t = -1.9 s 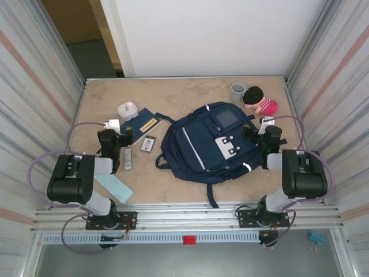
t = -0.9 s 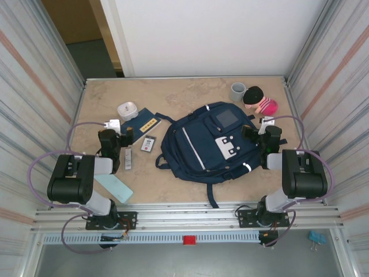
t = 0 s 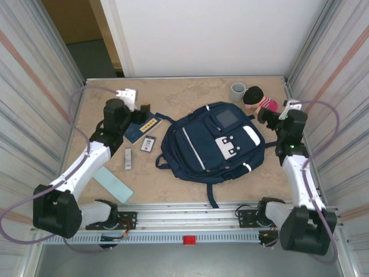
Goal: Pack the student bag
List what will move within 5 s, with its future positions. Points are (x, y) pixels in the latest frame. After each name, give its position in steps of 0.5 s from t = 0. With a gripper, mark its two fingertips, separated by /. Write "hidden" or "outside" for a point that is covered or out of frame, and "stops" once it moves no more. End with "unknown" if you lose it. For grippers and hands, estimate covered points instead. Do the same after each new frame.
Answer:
navy blue backpack: (212, 143) (212, 143) (210, 145) (201, 146) (194, 146) (191, 142) (191, 141) (191, 141) (189, 137) (187, 138) (179, 137)
blue book with yellow label: (140, 125) (140, 125) (140, 125) (139, 125) (137, 125) (131, 125) (130, 125) stops
small white rounded box: (127, 110) (127, 110) (127, 110) (127, 110) (127, 110) (125, 110) (125, 110) (125, 110) (123, 109) (121, 109) (120, 109)
ID card badge: (148, 144) (148, 144) (148, 144) hidden hidden hidden hidden (142, 145) (141, 145) hidden hidden
robot's left gripper: (128, 101)/(145, 104) (174, 120)/(185, 123) (176, 134)/(182, 136) (170, 153)/(176, 155) (160, 155)/(167, 155) (158, 139)/(172, 143) (191, 148)/(196, 164) (197, 146)/(200, 165) (200, 151)/(200, 157) (193, 142)/(193, 143) (178, 130)/(178, 131)
robot's right gripper: (268, 109)/(289, 116) (246, 156)/(260, 171) (234, 155)/(247, 169) (228, 147)/(242, 159) (211, 123)/(225, 132) (218, 119)/(235, 126) (230, 136)/(247, 143) (233, 141)/(250, 148) (233, 143)/(251, 151) (227, 145)/(243, 147) (219, 146)/(231, 143)

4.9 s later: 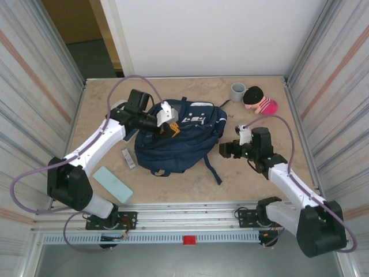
navy blue backpack: (179, 137) (178, 136) (178, 136) (180, 134) (183, 132) stops
robot's left gripper: (179, 131)/(179, 132) (176, 129)/(176, 130) (174, 123)/(175, 124) (183, 121)/(183, 121) (192, 121)/(192, 121) (190, 121)/(191, 122) (192, 123)/(192, 124) (178, 116)/(185, 123) (172, 152)/(182, 154) (179, 153)/(189, 155) (183, 154)/(185, 155)
robot's right gripper: (221, 145)/(235, 142) (214, 144)/(222, 141) (217, 140)/(217, 140) (215, 144)/(216, 144) (194, 155)/(194, 155) (195, 147)/(207, 146) (203, 137)/(211, 147) (201, 136)/(201, 137) (196, 133)/(196, 133) (194, 135)/(195, 135) (193, 134)/(193, 135)

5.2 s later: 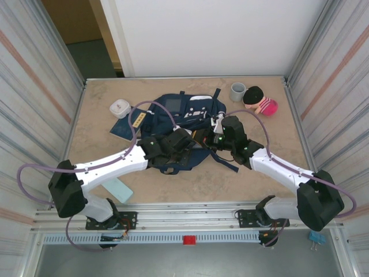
navy blue backpack: (184, 131) (185, 131) (185, 132) (185, 132) (186, 132) (190, 133) (194, 131) (200, 133) stops
robot's left gripper: (183, 154)/(184, 154) (183, 155)/(183, 155) (186, 155)/(187, 156) (186, 154)/(189, 155) (187, 156)/(187, 156) (176, 158)/(176, 159) (188, 155)/(188, 155) (178, 153)/(178, 153) (178, 154)/(184, 156) (171, 160)/(178, 165) (178, 163)/(180, 165)
robot's right gripper: (193, 135)/(193, 135) (198, 136)/(199, 136) (197, 135)/(197, 135) (196, 136)/(196, 136) (196, 137)/(196, 137) (205, 135)/(206, 136) (194, 134)/(198, 139) (213, 130)/(215, 133) (204, 136)/(204, 137) (206, 133)/(206, 133) (205, 133)/(205, 134)

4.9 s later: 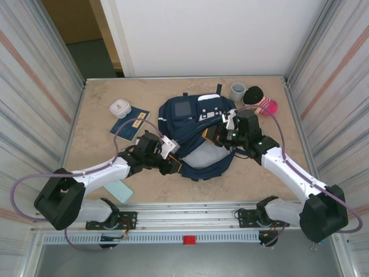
navy blue backpack: (198, 135) (199, 135) (201, 138) (203, 141) (205, 144) stops
blue book with yellow label: (130, 123) (130, 123) (130, 123) (130, 123) (130, 123) (130, 123) (138, 130) (141, 132) stops
ID card badge: (140, 145) (140, 145) (140, 145) (140, 145) (140, 145) (140, 145) (151, 151) (154, 153) stops
robot's left gripper: (178, 163)/(181, 166) (172, 159)/(172, 159) (162, 147)/(163, 147) (153, 138)/(164, 138) (125, 138)/(141, 134) (129, 124)/(145, 120) (142, 132)/(157, 129) (115, 129)/(128, 122) (122, 136)/(132, 130) (125, 136)/(134, 132) (129, 140)/(137, 135)
robot's right gripper: (204, 133)/(205, 134) (210, 131)/(210, 131) (217, 121)/(217, 121) (221, 130)/(227, 136) (224, 150)/(235, 155) (202, 143)/(213, 146) (189, 142)/(200, 144) (158, 132)/(168, 134) (146, 134)/(156, 134) (147, 132)/(154, 131) (150, 130)/(152, 130)

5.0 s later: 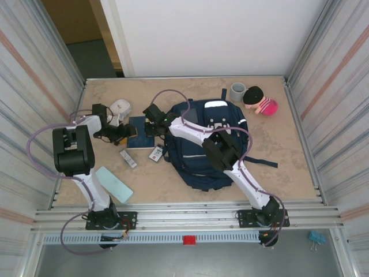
blue book with yellow label: (141, 133) (144, 124) (146, 116) (149, 108) (177, 110) (184, 108) (183, 103) (183, 105) (181, 123) (179, 140) (179, 137)
robot's left gripper: (128, 140)/(137, 135) (132, 139)/(137, 134) (135, 131)/(136, 130) (142, 118)/(142, 118) (165, 121)/(165, 122) (171, 118)/(171, 119) (171, 115)/(172, 116) (171, 112)/(172, 113) (145, 116)/(157, 135) (159, 133)/(164, 153) (163, 142)/(164, 144)
robot's right gripper: (150, 130)/(152, 130) (150, 130)/(151, 130) (153, 130)/(158, 130) (167, 117)/(178, 116) (194, 120)/(202, 115) (192, 120)/(197, 116) (198, 120)/(204, 116) (198, 114)/(198, 114) (207, 131)/(208, 130) (202, 146)/(202, 145) (204, 140)/(209, 125)

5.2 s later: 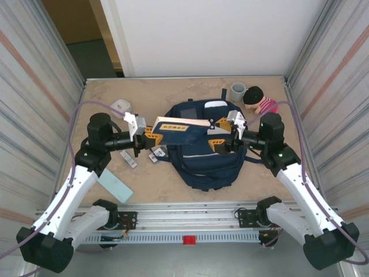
navy blue backpack: (205, 144) (205, 144) (205, 144) (205, 144) (205, 144) (204, 142) (199, 138) (188, 133) (181, 130) stops
blue book with yellow label: (180, 130) (190, 122) (215, 106) (245, 109) (246, 118) (243, 120) (245, 120) (251, 121) (242, 127) (210, 138) (191, 127)
ID card badge: (157, 154) (157, 154) (157, 154) (157, 154) (157, 154) (157, 154) (155, 155) (149, 157) (146, 158) stops
robot's left gripper: (161, 134)/(162, 136) (169, 126)/(169, 128) (168, 115)/(176, 128) (200, 145)/(205, 162) (210, 146)/(213, 164) (208, 150)/(210, 169) (201, 153)/(201, 153) (188, 138)/(188, 139) (184, 120)/(184, 120) (182, 113)/(183, 113) (183, 110)/(183, 110)
robot's right gripper: (210, 138)/(217, 123) (204, 132)/(206, 122) (233, 107)/(234, 106) (254, 117)/(255, 118) (253, 125)/(254, 126) (250, 126)/(251, 127) (250, 123)/(251, 123) (252, 120)/(254, 121) (252, 140)/(254, 141) (216, 145)/(217, 146) (197, 132)/(198, 133)

